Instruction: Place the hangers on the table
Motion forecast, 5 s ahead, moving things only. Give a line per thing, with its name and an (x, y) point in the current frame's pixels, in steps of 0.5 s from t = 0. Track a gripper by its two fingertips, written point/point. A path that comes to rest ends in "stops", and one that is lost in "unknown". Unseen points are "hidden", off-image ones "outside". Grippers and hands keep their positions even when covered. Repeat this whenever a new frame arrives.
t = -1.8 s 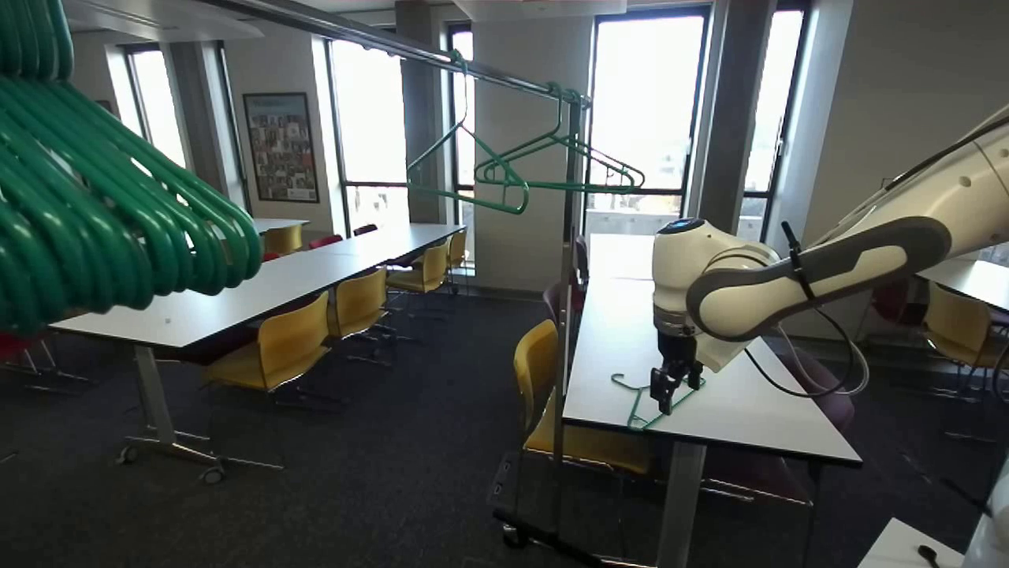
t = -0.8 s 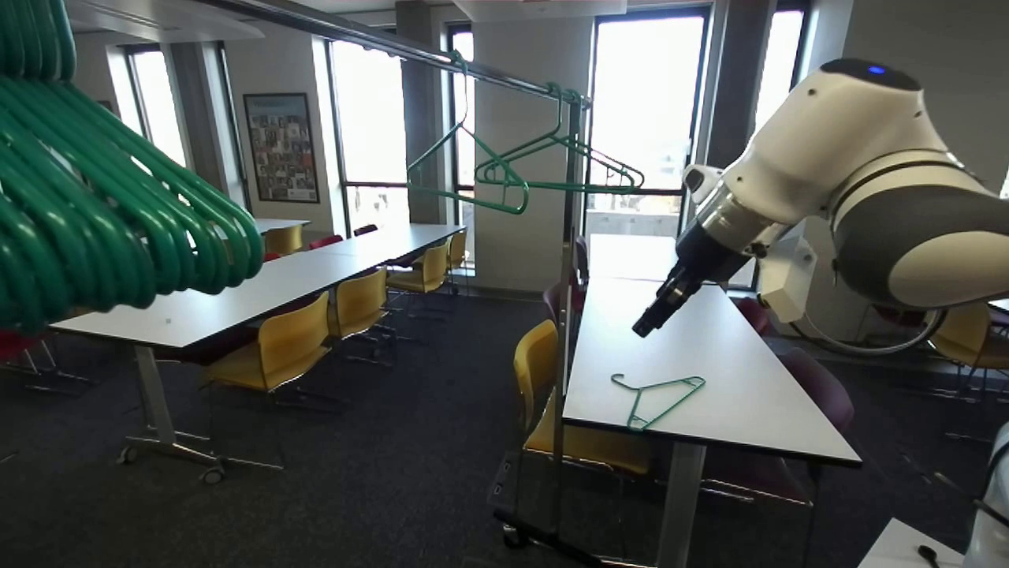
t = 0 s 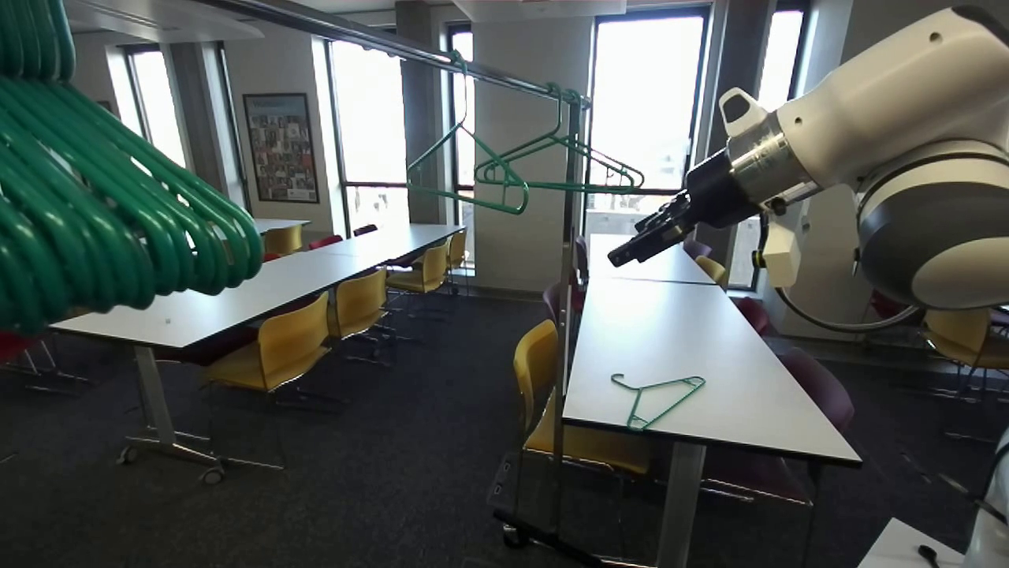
green plastic hanger: (464, 155) (464, 155) (464, 155) (464, 155) (463, 154) (458, 150) (454, 146) (491, 174) (543, 213) (596, 251) (642, 308)
gripper: (636, 230)/(611, 258) (620, 209)/(593, 236) (588, 176)/(557, 199) (563, 186)/(529, 204) (552, 186)/(521, 200) (537, 194)/(526, 199) (534, 196)/(531, 197) (550, 159)/(547, 160) (605, 171)/(601, 171) (679, 259)/(676, 262) (712, 310)/(710, 313)

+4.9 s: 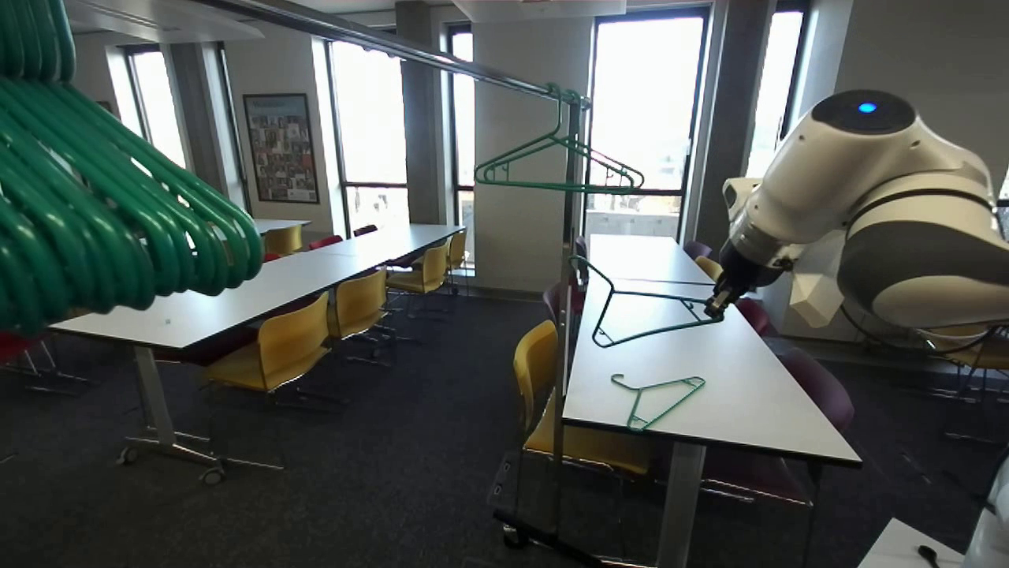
green plastic hanger: (640, 308) (657, 311) (681, 311) (678, 316) (675, 321) hidden hidden hidden hidden hidden hidden
gripper: (711, 308)/(709, 311) (717, 309)/(715, 312) (734, 307)/(733, 310) (730, 310)/(728, 314) (723, 321)/(722, 324) (721, 337)/(719, 340) (705, 350)/(703, 353) (691, 360)/(690, 363) (687, 369)/(685, 372) stops

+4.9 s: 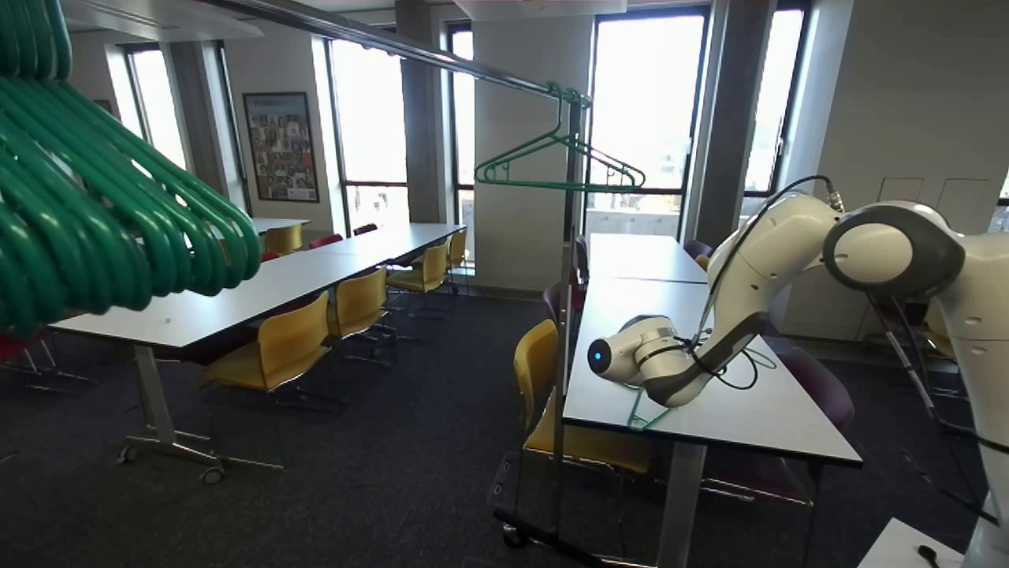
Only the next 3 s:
gripper: (681, 376)/(680, 379) (693, 379)/(692, 382) (697, 378)/(692, 400) (711, 399)/(701, 431) (699, 412)/(684, 439) (682, 383)/(663, 406) (688, 349)/(669, 373)

